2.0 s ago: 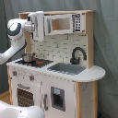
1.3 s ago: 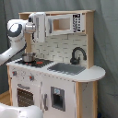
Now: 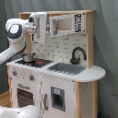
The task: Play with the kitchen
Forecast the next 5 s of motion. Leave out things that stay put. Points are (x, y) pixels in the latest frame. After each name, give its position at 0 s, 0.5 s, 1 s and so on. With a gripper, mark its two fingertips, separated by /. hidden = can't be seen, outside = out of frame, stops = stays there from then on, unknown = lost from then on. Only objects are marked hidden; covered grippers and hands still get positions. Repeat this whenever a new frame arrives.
gripper: (54, 23)/(54, 35) (49, 21)/(49, 33) (41, 17)/(42, 30) (29, 15)/(31, 28) (20, 16)/(24, 28) (16, 21)/(21, 31) (11, 25)/(17, 34) (8, 30)/(14, 39) (6, 34)/(12, 42) (5, 40)/(11, 48) (3, 49)/(9, 56)

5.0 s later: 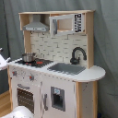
gripper: (3, 49)/(9, 56) (3, 56)/(10, 63) (6, 60)/(13, 66) (8, 63)/(15, 68) (8, 66)/(16, 70) (12, 72)/(20, 74) (19, 77)/(27, 80) (25, 77)/(33, 80) (27, 77)/(35, 79) (27, 77)/(36, 78) (28, 77)/(36, 78)

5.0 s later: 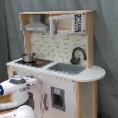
gripper: (28, 77)/(36, 78) (27, 76)/(35, 78) (31, 77)/(31, 77) (32, 77)/(32, 77) (32, 77)/(32, 77) (32, 77)/(32, 77) (32, 77)/(32, 77) (32, 77)/(32, 77) (32, 77)/(32, 77) (31, 75)/(33, 79) (26, 73)/(30, 83)

